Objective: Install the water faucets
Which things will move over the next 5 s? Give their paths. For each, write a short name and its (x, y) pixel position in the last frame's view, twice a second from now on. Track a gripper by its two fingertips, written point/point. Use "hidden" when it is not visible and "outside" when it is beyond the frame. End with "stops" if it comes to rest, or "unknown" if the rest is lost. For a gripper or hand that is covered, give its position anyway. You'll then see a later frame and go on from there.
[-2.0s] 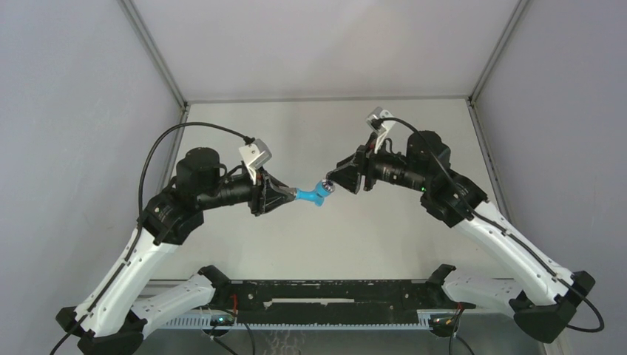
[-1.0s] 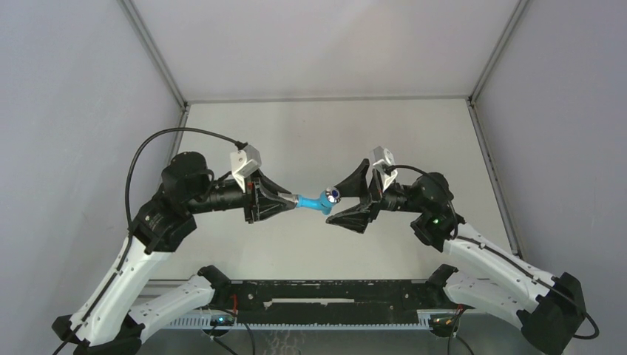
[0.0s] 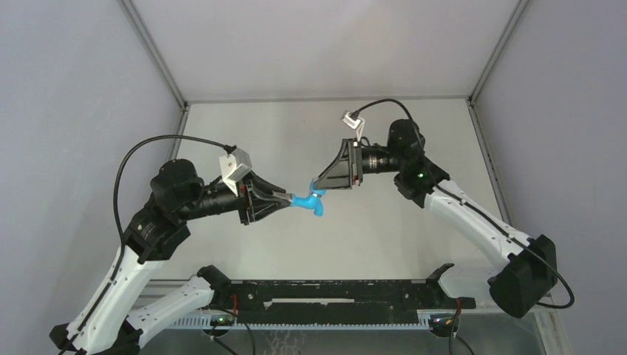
blue faucet with chrome knob: (311, 199) (320, 194) (324, 187) (324, 179) (324, 181) (326, 187) (319, 194) (318, 201) (308, 208) (315, 201) (315, 200)
metal tee pipe fitting: (283, 197) (296, 185) (300, 178) (299, 173) (300, 175) (302, 177) (299, 179) (299, 184) (291, 189) (298, 179) (297, 176)
robot's left gripper: (287, 193)/(290, 201) (301, 174)/(305, 179) (303, 175)/(307, 175) (304, 171)/(308, 170) (304, 174)/(308, 173) (305, 176)/(309, 175) (305, 176)/(308, 177) (305, 179)/(307, 181) (297, 181)/(299, 187) (307, 171)/(311, 173) (305, 172)/(309, 172)
robot's right gripper: (315, 183)/(316, 180) (349, 167)/(366, 153) (324, 211)/(344, 180) (311, 197)/(329, 175) (327, 181)/(330, 178) (326, 188)/(329, 182) (320, 198)/(321, 192) (321, 204)/(321, 199) (325, 210)/(326, 189) (323, 217)/(337, 182) (314, 214)/(327, 185)

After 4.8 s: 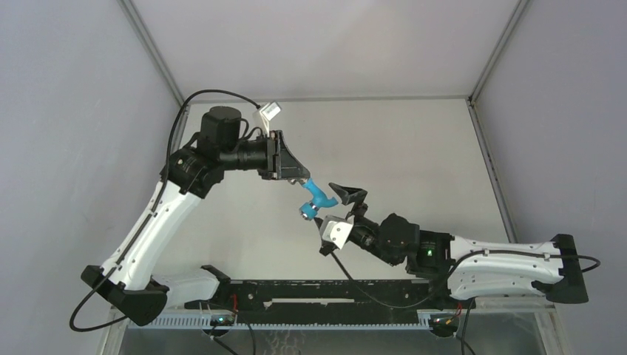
blue faucet with chrome knob: (316, 200) (314, 200) (319, 195) (327, 187) (328, 181) (327, 176) (328, 184) (328, 193) stops
robot's right gripper: (315, 217)/(328, 186) (310, 210)/(320, 191) (322, 195)/(328, 188) (330, 190)/(335, 182) (328, 190)/(330, 184) (332, 184)/(336, 175) (319, 198)/(331, 177) (322, 189)/(336, 167) (318, 198)/(331, 175) stops

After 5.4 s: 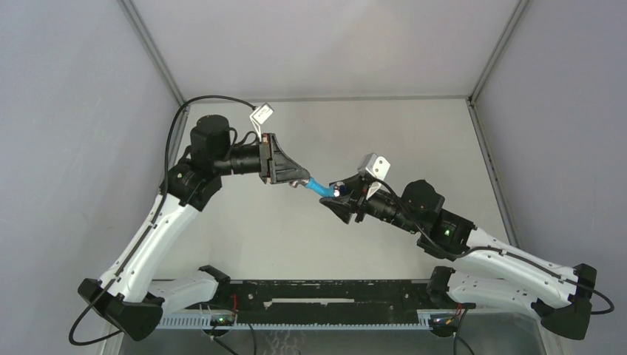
blue faucet with chrome knob: (327, 191) (327, 195) (327, 195) (326, 193) (324, 190) (330, 190) (352, 186) hidden hidden (394, 191) (393, 191)
metal tee pipe fitting: (299, 180) (297, 181) (296, 181) (296, 181) (296, 181) (301, 190) (331, 190) (368, 175) (386, 173) stops
robot's left gripper: (307, 172)/(309, 174) (306, 173)/(309, 174) (306, 173)/(308, 174) (304, 173)/(307, 174) (304, 172)/(306, 174) (301, 169)/(305, 171) (278, 153)/(298, 158) (272, 160)/(294, 163) (261, 159)/(284, 155) (256, 159)/(282, 155) (246, 153)/(273, 147)
robot's right gripper: (321, 198)/(329, 184) (318, 204)/(332, 180) (319, 207)/(332, 182) (314, 204)/(324, 183) (316, 197)/(322, 185) (318, 196)/(322, 185) (340, 182)/(349, 176) (379, 171)/(390, 173) (391, 169)/(408, 174) (399, 152)/(421, 164) (420, 174)/(441, 193)

